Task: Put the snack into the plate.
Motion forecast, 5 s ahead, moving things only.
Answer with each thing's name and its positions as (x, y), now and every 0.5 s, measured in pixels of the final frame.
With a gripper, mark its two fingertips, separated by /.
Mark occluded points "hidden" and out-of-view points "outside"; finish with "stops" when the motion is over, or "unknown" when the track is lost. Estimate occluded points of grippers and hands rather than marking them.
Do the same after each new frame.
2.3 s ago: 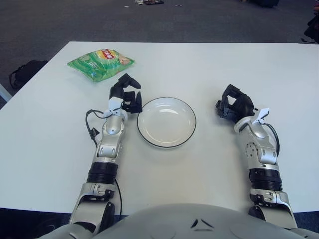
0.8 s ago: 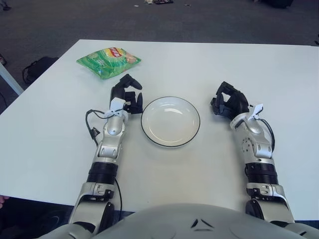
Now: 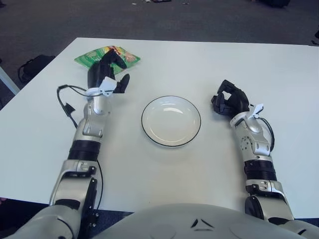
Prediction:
green chip bag: (107, 59) (107, 59) (107, 59) (108, 60) (109, 60) (110, 60) (111, 59) (118, 61) (125, 66) (129, 68) (129, 68)
left gripper: (128, 75)/(125, 68) (124, 65)/(117, 57) (119, 58)/(109, 47) (112, 57)/(99, 41) (107, 69)/(98, 52) (102, 81)/(97, 64) (106, 84)/(103, 67) (112, 79)/(112, 69) (117, 87)/(121, 74) (120, 99)/(129, 82) (116, 103)/(124, 85)

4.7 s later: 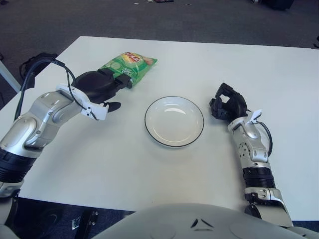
green chip bag: (129, 68) (129, 68) (129, 68) (129, 68) (128, 68) (126, 68) (126, 68) (126, 67) (127, 69) (125, 76) (123, 88)
left gripper: (120, 105)/(131, 87) (114, 103)/(119, 84) (125, 80)/(122, 56) (129, 70)/(124, 43) (129, 68)/(123, 42) (130, 70)/(123, 51) (132, 73)/(124, 57) (132, 79)/(126, 65) (129, 82)/(127, 67) (122, 91)/(125, 74) (112, 103)/(123, 85)

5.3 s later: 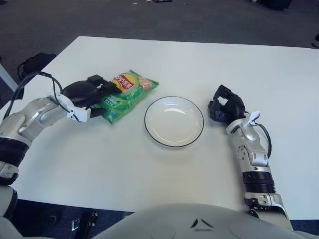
green chip bag: (121, 95) (121, 95) (121, 95) (121, 95) (121, 95) (121, 95) (119, 94) (114, 90) (111, 86) (108, 82) (108, 81)
left gripper: (106, 110)/(121, 92) (107, 103)/(119, 83) (124, 84)/(126, 59) (137, 74)/(129, 48) (146, 81)/(135, 55) (147, 90)/(134, 68) (143, 97)/(125, 75) (135, 97)/(119, 72) (132, 91)/(117, 71) (129, 85)/(114, 69) (125, 84)/(114, 69)

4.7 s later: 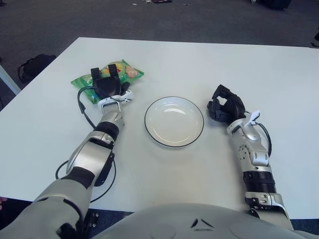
green chip bag: (107, 81) (108, 82) (107, 82) (116, 81) (123, 85) stops
left gripper: (128, 83)/(114, 69) (123, 84)/(114, 69) (120, 85)/(114, 71) (123, 84)/(125, 70) (142, 78)/(144, 65) (160, 81)/(163, 66) (165, 87)/(171, 73) (158, 88)/(161, 73) (146, 85)/(145, 68) (136, 83)/(131, 63) (133, 85)/(122, 61)

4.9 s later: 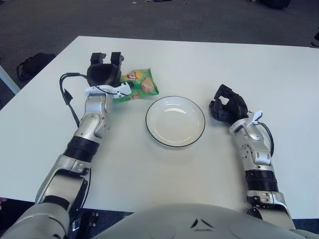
green chip bag: (125, 87) (124, 84) (131, 78) (136, 78) (135, 77) (134, 76) (134, 74) (137, 65) (144, 55) (155, 58) (167, 68)
left gripper: (133, 84)/(123, 60) (133, 89)/(121, 67) (137, 91)/(124, 65) (143, 90)/(135, 67) (140, 88)/(133, 67) (136, 87)/(130, 66) (133, 83)/(129, 62) (133, 73)/(131, 49) (139, 64)/(138, 36) (148, 67)/(149, 38) (155, 75)/(161, 47)

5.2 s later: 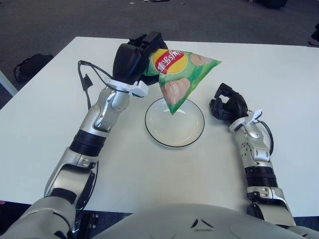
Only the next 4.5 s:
green chip bag: (172, 72) (179, 89) (184, 104) (180, 114) (178, 121) stops
left gripper: (159, 78)/(166, 50) (166, 92)/(177, 68) (171, 105)/(185, 84) (169, 115)/(183, 97) (163, 121)/(179, 100) (152, 117)/(174, 83) (140, 112)/(168, 65) (129, 104)/(161, 51) (127, 87)/(141, 47) (125, 80)/(130, 50)
right gripper: (212, 100)/(217, 98) (212, 100)/(217, 98) (212, 100)/(217, 98) (213, 100)/(217, 98) (213, 101)/(217, 99) (214, 101)/(217, 99) (214, 101)/(217, 99) (214, 100)/(217, 98) (216, 100)/(219, 98) (219, 99)/(222, 97)

